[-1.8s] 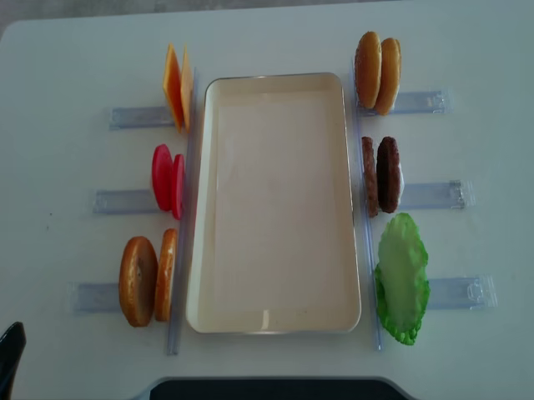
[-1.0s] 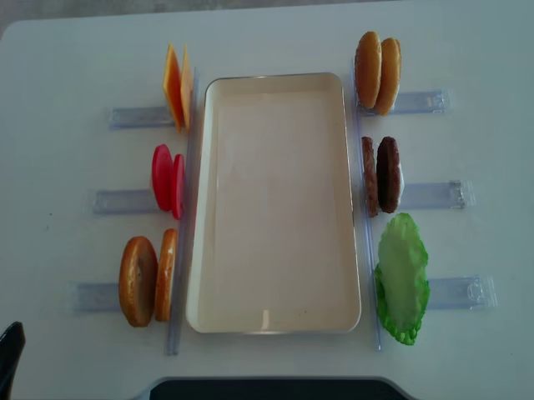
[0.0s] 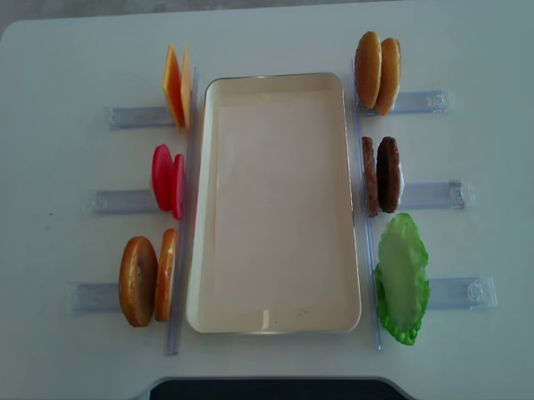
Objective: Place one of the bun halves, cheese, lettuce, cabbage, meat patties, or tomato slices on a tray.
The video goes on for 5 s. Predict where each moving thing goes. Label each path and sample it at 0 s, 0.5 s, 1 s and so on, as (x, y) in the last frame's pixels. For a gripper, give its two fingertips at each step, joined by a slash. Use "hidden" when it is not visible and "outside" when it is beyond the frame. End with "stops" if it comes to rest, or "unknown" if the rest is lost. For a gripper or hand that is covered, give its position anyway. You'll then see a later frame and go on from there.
black robot gripper: outside outside (5, 182)/(0, 196) (35, 178)/(0, 192) (51, 174)/(0, 188) (79, 177)/(24, 190) (134, 202)/(76, 209) (163, 220)/(105, 225) (182, 234)/(123, 239) (184, 255)/(126, 258) (187, 267)/(130, 269)

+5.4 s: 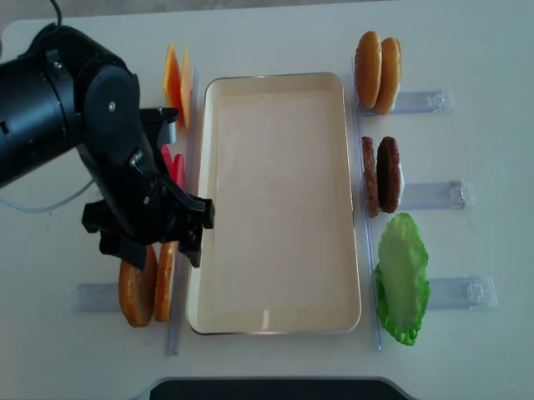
black robot gripper: (197, 267)/(141, 268) (204, 274)/(150, 274) (204, 272)/(150, 271) (202, 275)/(148, 273) (201, 277)/(148, 276) (194, 279)/(151, 278) (186, 282)/(154, 281) (179, 285)/(158, 283) (175, 284)/(157, 282) (172, 282)/(156, 280) (174, 274)/(159, 272)

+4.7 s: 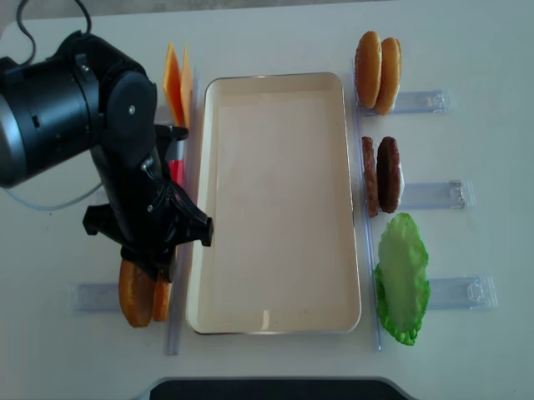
bun half with pale cut face: (164, 275) (177, 260) (189, 245) (237, 232) (270, 238) (271, 216) (279, 217) (281, 226) (288, 219) (287, 227) (285, 234)
black robot gripper: (170, 282)/(155, 279) (177, 268)/(162, 266) (185, 254)/(169, 254) (230, 245)/(215, 247) (258, 251)/(246, 255) (256, 232)/(246, 236) (264, 229)/(254, 235) (267, 237)/(257, 243) (275, 229)/(266, 235) (274, 235)/(264, 241) (272, 242)/(262, 248)

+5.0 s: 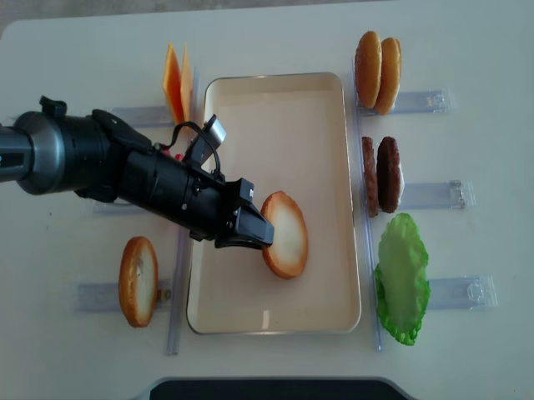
bun half with pale cut face: (285, 235) (283, 236) (279, 240) (275, 249) stops
black robot gripper: (272, 242)/(262, 248) (270, 244)/(260, 250) (271, 247)/(253, 258) (266, 256)/(243, 268) (262, 235)/(239, 247) (238, 187)/(212, 195) (163, 180)/(135, 186) (89, 174)/(57, 176) (44, 170)/(11, 171) outside outside

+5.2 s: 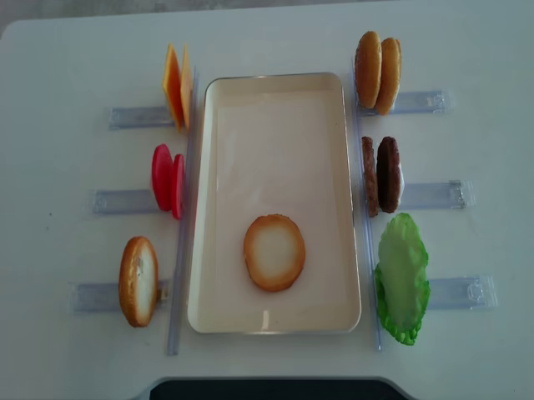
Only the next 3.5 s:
black robot gripper: outside outside outside outside outside (16, 331)/(0, 329) (24, 328)/(0, 327) (35, 325)/(0, 324)

